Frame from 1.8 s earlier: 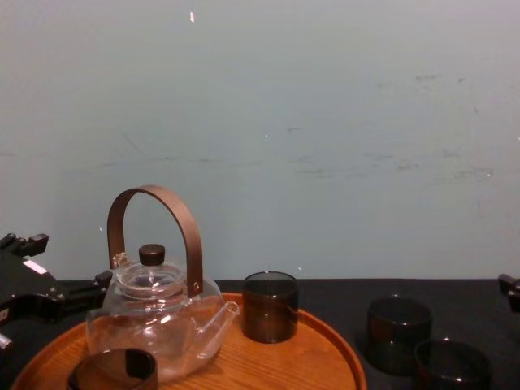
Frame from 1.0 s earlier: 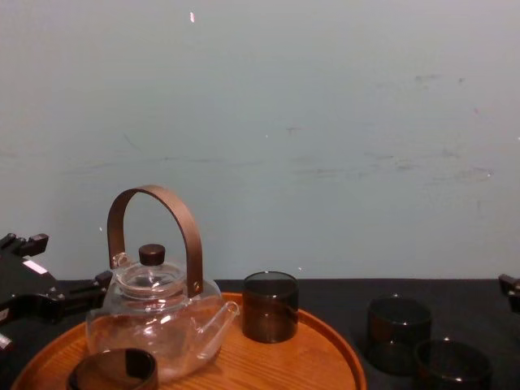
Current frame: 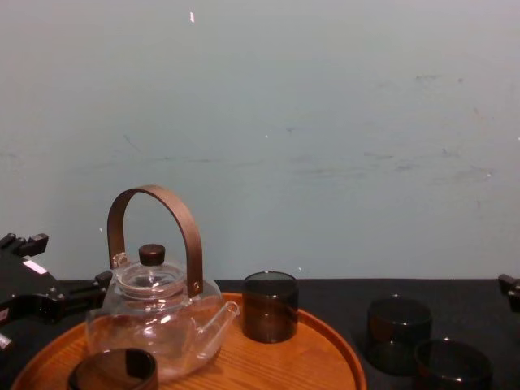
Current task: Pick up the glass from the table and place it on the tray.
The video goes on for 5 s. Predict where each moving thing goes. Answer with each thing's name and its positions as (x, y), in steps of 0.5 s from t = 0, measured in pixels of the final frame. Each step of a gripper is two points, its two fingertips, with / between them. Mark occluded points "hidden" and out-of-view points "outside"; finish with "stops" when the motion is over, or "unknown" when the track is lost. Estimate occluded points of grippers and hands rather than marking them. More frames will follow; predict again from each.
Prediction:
right gripper: (504, 284)/(518, 261) (503, 284)/(518, 261) (490, 289)/(518, 264) (461, 331)/(514, 298) (458, 353)/(514, 319) (462, 372)/(517, 340) (462, 388)/(518, 360) (444, 388)/(502, 360) (418, 381)/(475, 353) (416, 382)/(471, 356) (414, 383)/(467, 358)

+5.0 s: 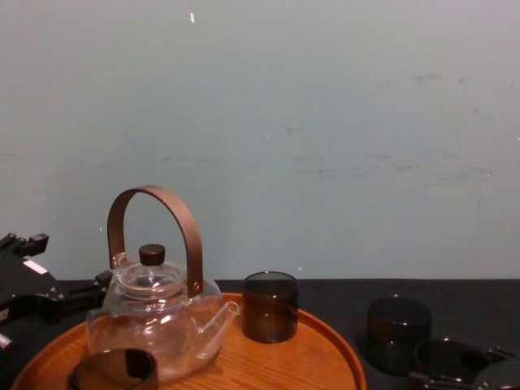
dark smoked glass: (452, 379) (451, 379) (452, 366) (417, 351) (327, 350) (270, 354) (250, 372) (239, 383) (238, 386) stops
right gripper: (414, 383)/(467, 358) (414, 383)/(466, 358) (415, 366)/(466, 341) (381, 351)/(435, 322) (291, 355)/(344, 318) (234, 360)/(288, 321) (215, 379)/(269, 344) (202, 388)/(257, 358) (199, 388)/(257, 360) (196, 388)/(256, 361) (212, 376)/(272, 342)

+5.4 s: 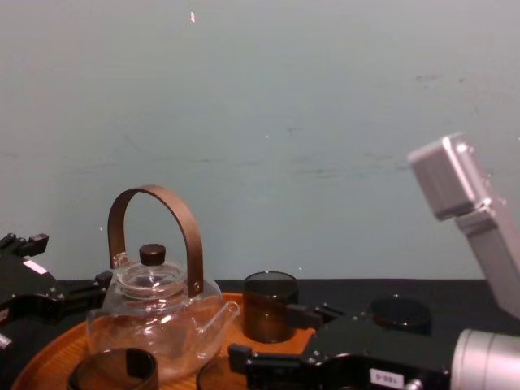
right gripper: (235, 357)/(292, 315) (316, 343)/(370, 306) (396, 329)/(448, 297) (466, 310)/(518, 288) (458, 304)/(507, 289) (429, 312)/(479, 295) (414, 316)/(463, 297) (400, 319)/(449, 299) (387, 324)/(435, 303) (380, 325)/(426, 304) (381, 321)/(426, 301)

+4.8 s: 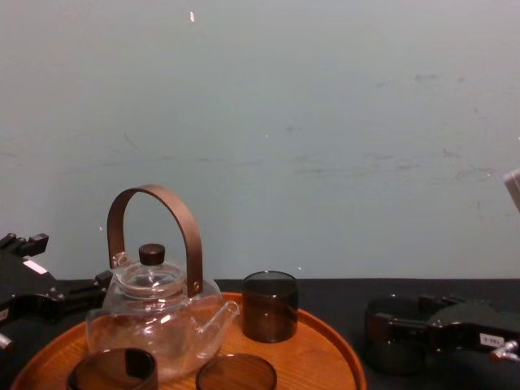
dark smoked glass: (396, 336) (399, 328) (383, 309) (355, 306) (328, 319) (302, 332) (296, 339) stops
right gripper: (379, 324)/(424, 304) (383, 315)/(428, 297) (369, 297)/(412, 276) (341, 296)/(384, 272) (314, 309)/(356, 285) (287, 323)/(328, 297) (279, 330)/(322, 303) (280, 325)/(326, 296) (294, 302)/(341, 273) (323, 273)/(369, 244) (363, 261)/(411, 234)

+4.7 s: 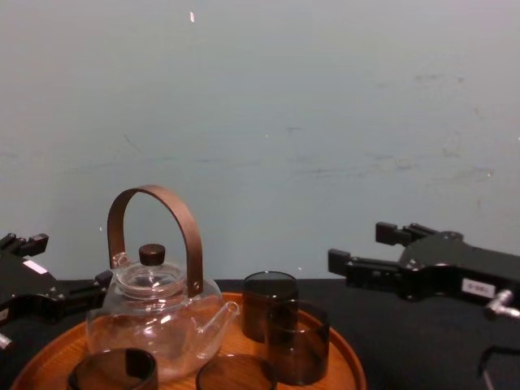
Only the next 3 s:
right gripper: (334, 261)/(381, 232) (383, 261)/(431, 235) (432, 261)/(482, 238) (480, 266)/(516, 246) (490, 271)/(518, 251) stops

